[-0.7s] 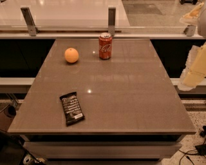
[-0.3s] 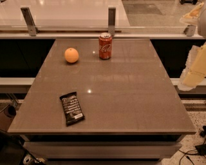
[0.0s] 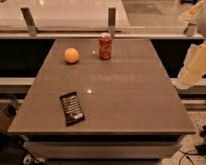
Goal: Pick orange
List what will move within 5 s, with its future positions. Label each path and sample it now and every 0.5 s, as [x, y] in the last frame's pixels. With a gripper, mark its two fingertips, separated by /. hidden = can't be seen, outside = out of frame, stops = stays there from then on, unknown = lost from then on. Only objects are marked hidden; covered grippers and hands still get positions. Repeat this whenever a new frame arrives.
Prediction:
robot gripper with yellow fingers: [179, 85]/[180, 18] [158, 82]/[167, 20] [132, 77]/[148, 23] [112, 69]/[130, 23] [97, 63]/[117, 23] [88, 61]/[110, 24] [84, 62]/[105, 26] [78, 63]/[99, 30] [71, 65]/[92, 34] [67, 67]/[87, 38] [67, 67]/[86, 41]

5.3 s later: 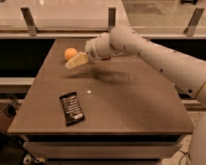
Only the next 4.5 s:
orange: [71, 55] [71, 55] [71, 55] [70, 56] [69, 56] [68, 57] [67, 55] [66, 51] [65, 46] [65, 42]
robot gripper with yellow fingers: [67, 66]/[87, 42] [65, 65]/[83, 43] [61, 64]/[77, 45] [62, 64]/[73, 48] [62, 63]/[69, 51] [62, 63]/[67, 53] [61, 61]/[66, 51] [60, 58]/[65, 48] [59, 53]/[64, 42] [58, 49]/[63, 38]

